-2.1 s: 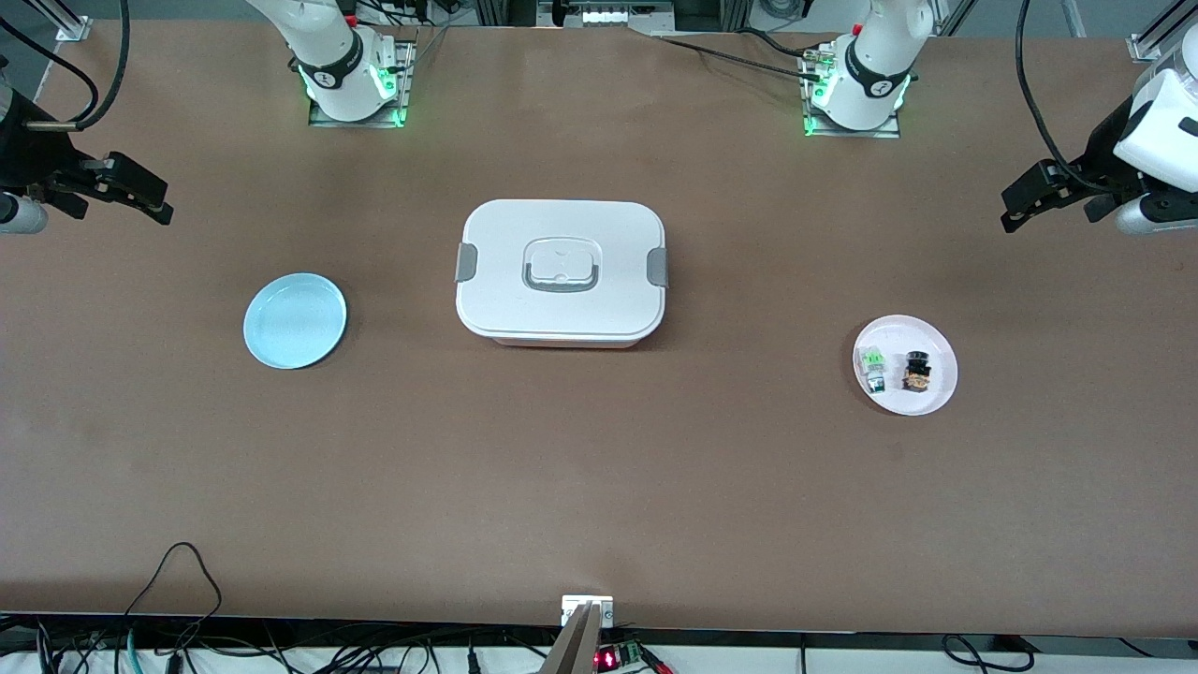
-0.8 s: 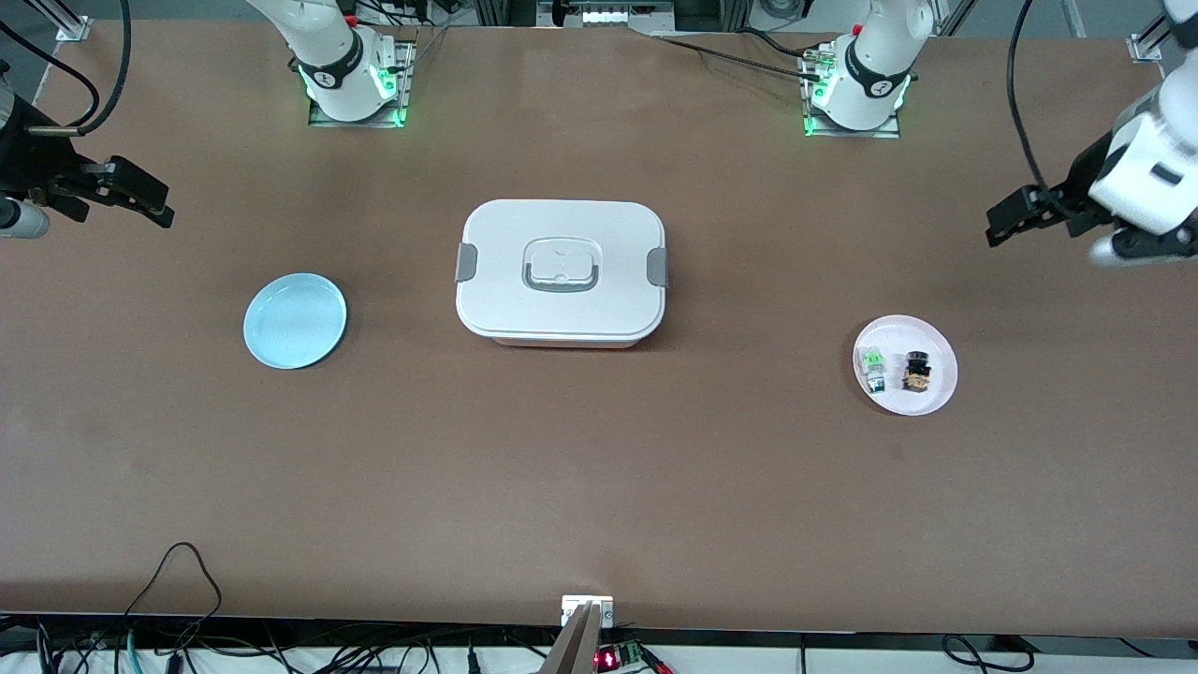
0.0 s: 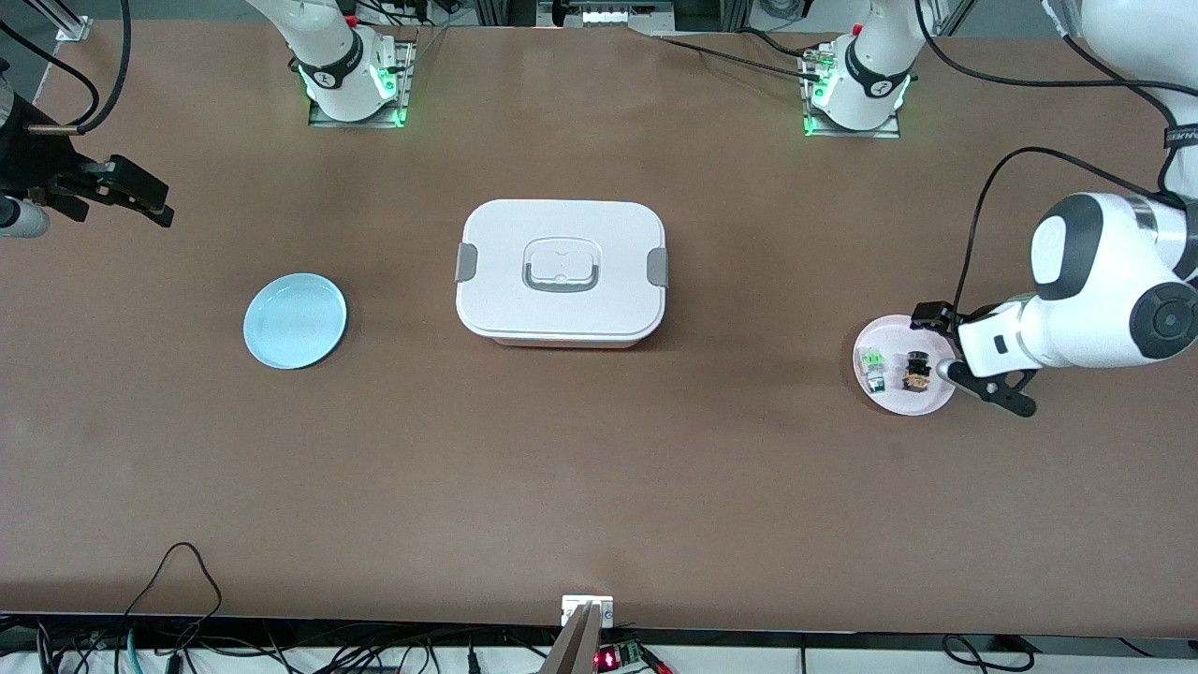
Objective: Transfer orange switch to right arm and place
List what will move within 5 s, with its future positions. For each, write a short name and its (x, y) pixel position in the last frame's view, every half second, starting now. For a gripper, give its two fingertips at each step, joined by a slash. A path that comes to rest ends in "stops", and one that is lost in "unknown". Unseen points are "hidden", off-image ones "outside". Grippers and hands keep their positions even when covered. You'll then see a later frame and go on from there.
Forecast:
orange and black switch: (917, 371) (917, 371) (917, 371) (917, 371) (917, 371) (920, 370) (878, 359) (783, 337) (684, 299) (600, 255) (516, 210)
robot's left gripper: (913, 324)/(963, 349) (912, 332)/(935, 379) (906, 340)/(906, 388) (911, 344)/(907, 391) (915, 349)/(912, 395) (914, 356)/(912, 391) (895, 347)/(897, 384) (778, 322)/(782, 365) (652, 259)/(652, 313) (536, 191)/(535, 253) (497, 172)/(498, 236)
robot's right gripper: (84, 210)/(164, 216) (95, 210)/(175, 215) (95, 208)/(174, 216) (95, 208)/(174, 216) (95, 207)/(174, 216) (96, 207)/(174, 216) (96, 207)/(175, 216) (96, 207)/(174, 216) (97, 207)/(176, 215) (220, 187)/(268, 172) (315, 175)/(322, 153)

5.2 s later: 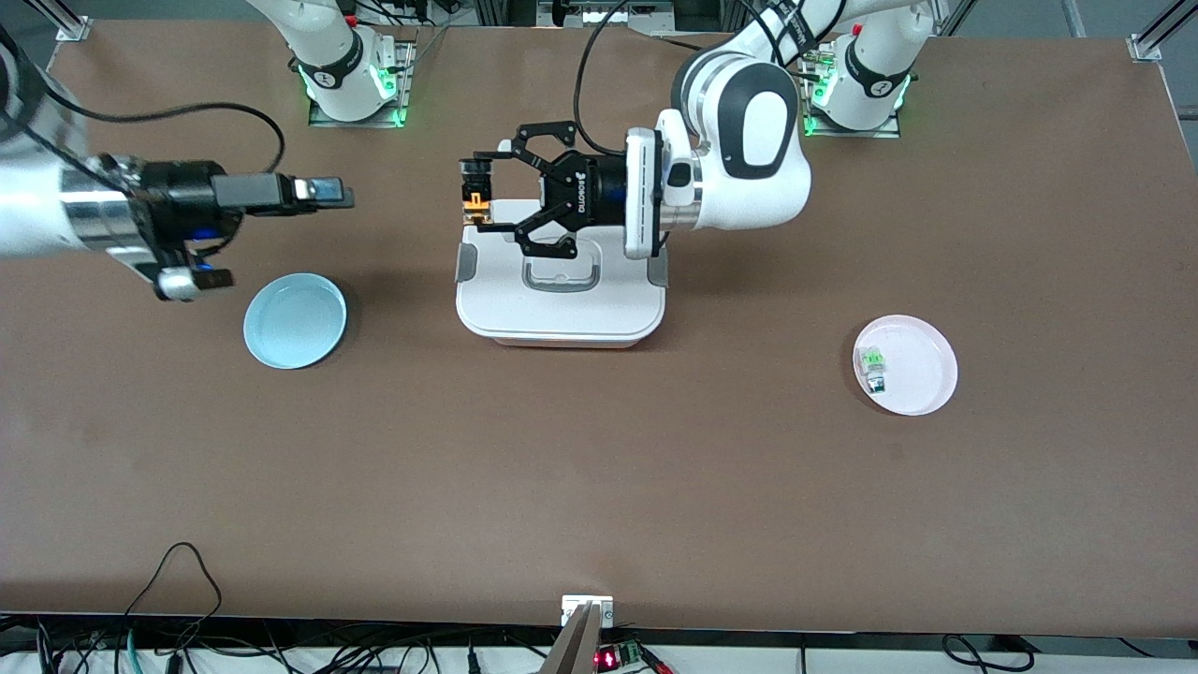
orange and black switch: (475, 189) (474, 188) (473, 187) (472, 185) (458, 188) (443, 190) (429, 193) (367, 220) (294, 257) (267, 297) (285, 324)
robot's left gripper: (475, 159)/(478, 223) (460, 150)/(465, 215) (460, 151)/(465, 215) (460, 151)/(465, 215) (460, 151)/(465, 216) (469, 143)/(475, 229) (593, 264)/(611, 347) (851, 361)/(878, 438) (983, 352)/(1016, 420) (1060, 337)/(1122, 395) (1005, 282)/(1083, 304)
robot's right gripper: (354, 192)/(348, 185) (449, 185)/(442, 209) (456, 166)/(452, 204) (492, 166)/(488, 203) (499, 173)/(497, 193) (496, 174)/(493, 194) (468, 187)/(468, 201) (386, 225)/(400, 223) (297, 261)/(320, 245) (257, 322)/(271, 298) (283, 340)/(293, 317)

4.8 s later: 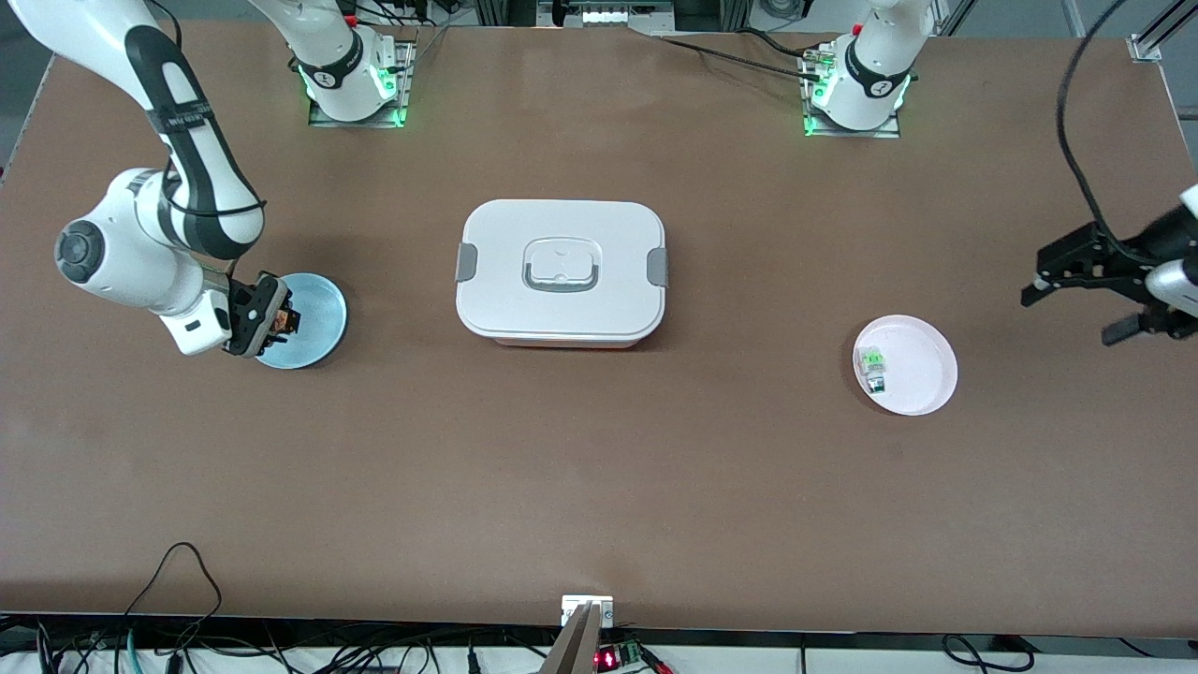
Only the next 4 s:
robot's left gripper: (1025, 301)/(1099, 338) (997, 261)/(1079, 262) (1006, 261)/(1085, 254) (1006, 264)/(1083, 257) (1000, 265)/(1076, 259) (1012, 274)/(1088, 270) stops
robot's right gripper: (276, 334)/(287, 310) (290, 341)/(300, 319) (284, 348)/(300, 313) (250, 355)/(282, 312) (205, 327)/(253, 291) (160, 267)/(224, 246) (107, 206)/(183, 205) (83, 205)/(162, 208) (96, 200)/(175, 201)

